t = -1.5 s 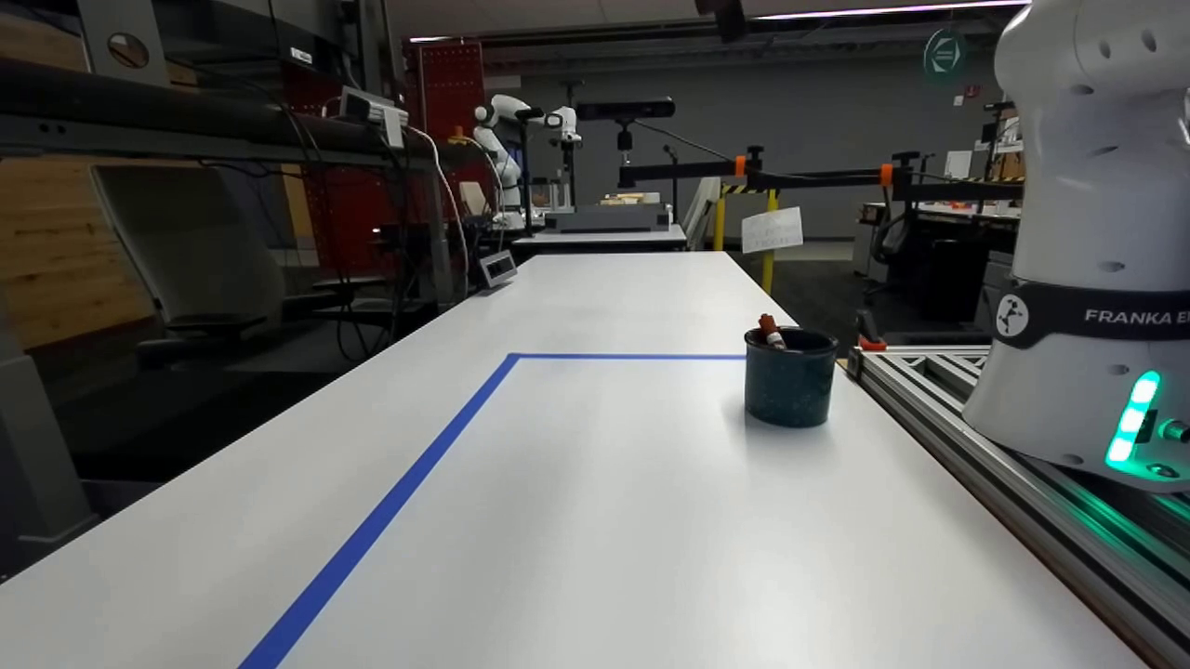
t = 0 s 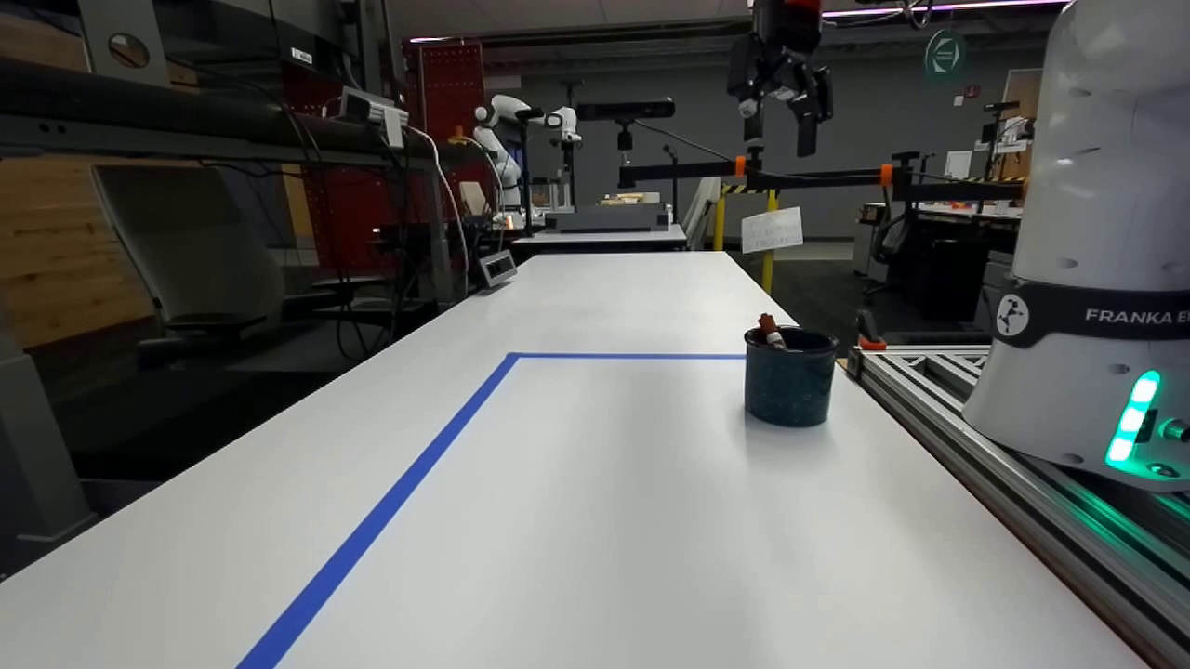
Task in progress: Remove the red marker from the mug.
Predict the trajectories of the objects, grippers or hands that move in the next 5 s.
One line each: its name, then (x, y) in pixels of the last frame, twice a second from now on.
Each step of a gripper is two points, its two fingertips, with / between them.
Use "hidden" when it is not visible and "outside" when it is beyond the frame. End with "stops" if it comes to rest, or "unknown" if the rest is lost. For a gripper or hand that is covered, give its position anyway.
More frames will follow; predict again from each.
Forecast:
gripper: (804, 156)/(756, 143) (777, 199)/(721, 183) (769, 252)/(705, 240) (761, 275)/(699, 272) (782, 292)/(724, 297) (797, 302)/(747, 311) (795, 314)/(759, 322) (776, 320)/(750, 326) (780, 320)/(753, 325) (781, 319)/(766, 322) (781, 319)/(766, 322)

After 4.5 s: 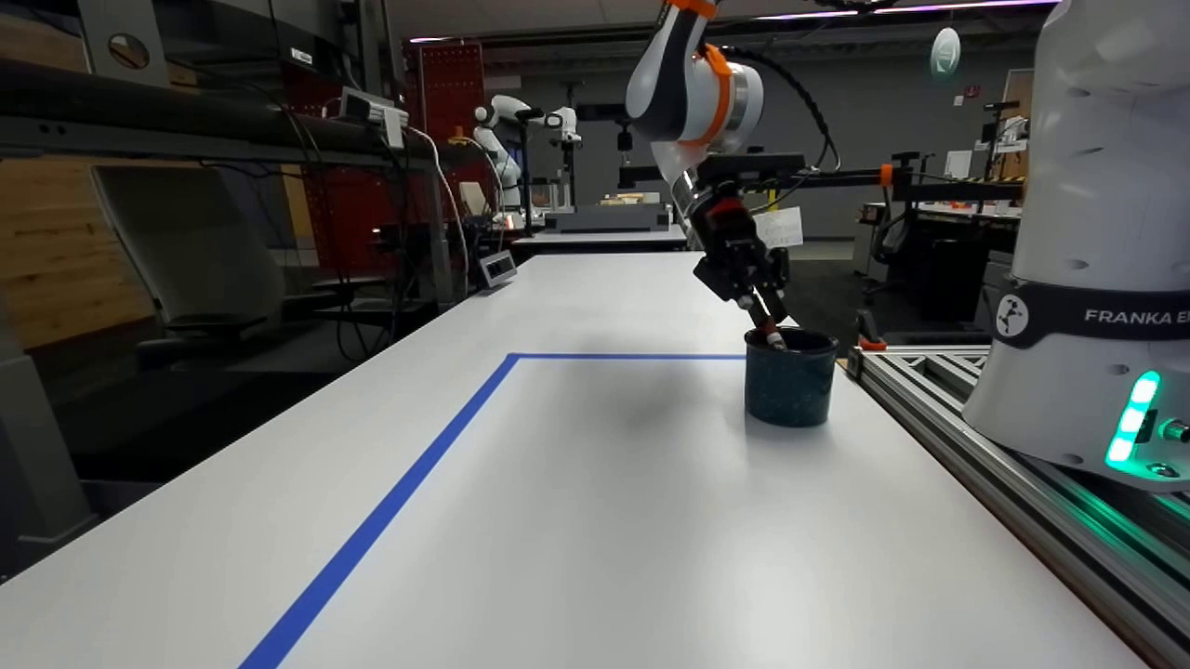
red marker: (786, 362) (786, 362) (786, 362) (779, 314) (739, 257) (711, 268) (700, 318) (690, 368) (679, 390) stops
gripper: (783, 319)/(765, 323) (780, 319)/(766, 322) (779, 320)/(768, 322) (788, 274)/(776, 275) (752, 190)/(739, 188) (721, 222)/(708, 220) (702, 297)/(689, 296) (694, 336)/(681, 336) (675, 359)/(663, 360) (680, 373)/(646, 383) (676, 352)/(641, 375)

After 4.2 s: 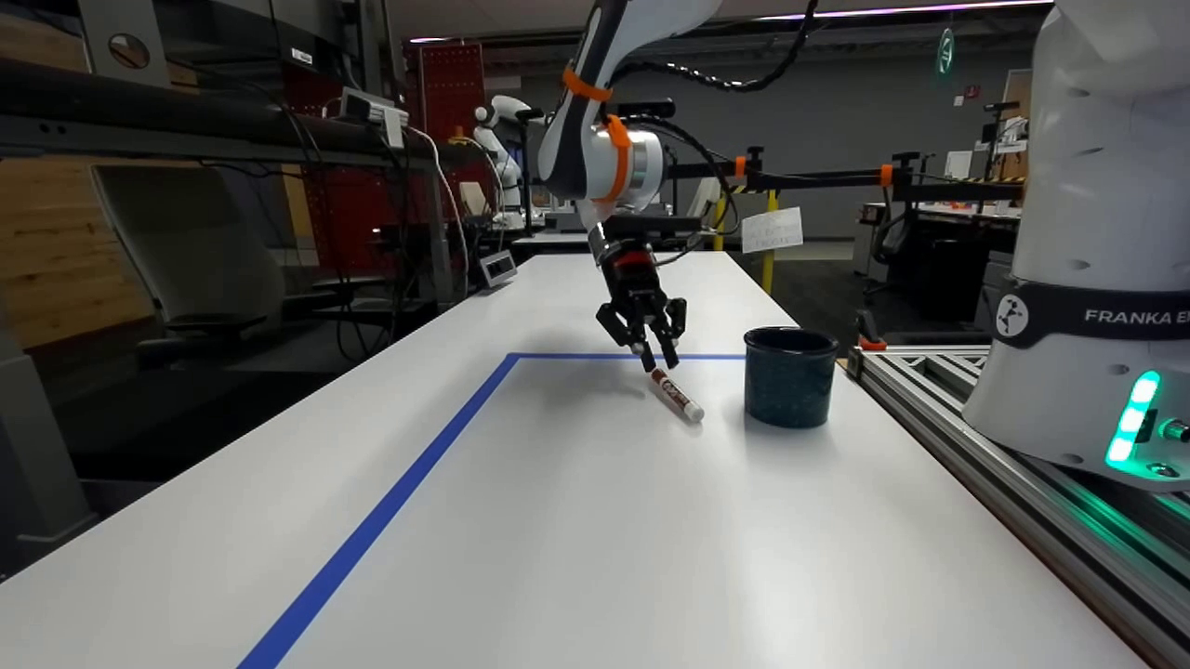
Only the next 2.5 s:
gripper: (675, 365)/(656, 368) (684, 372)/(644, 388) (664, 325)/(634, 348) (650, 261)/(630, 281) (655, 243)/(637, 258) (655, 243)/(637, 258)

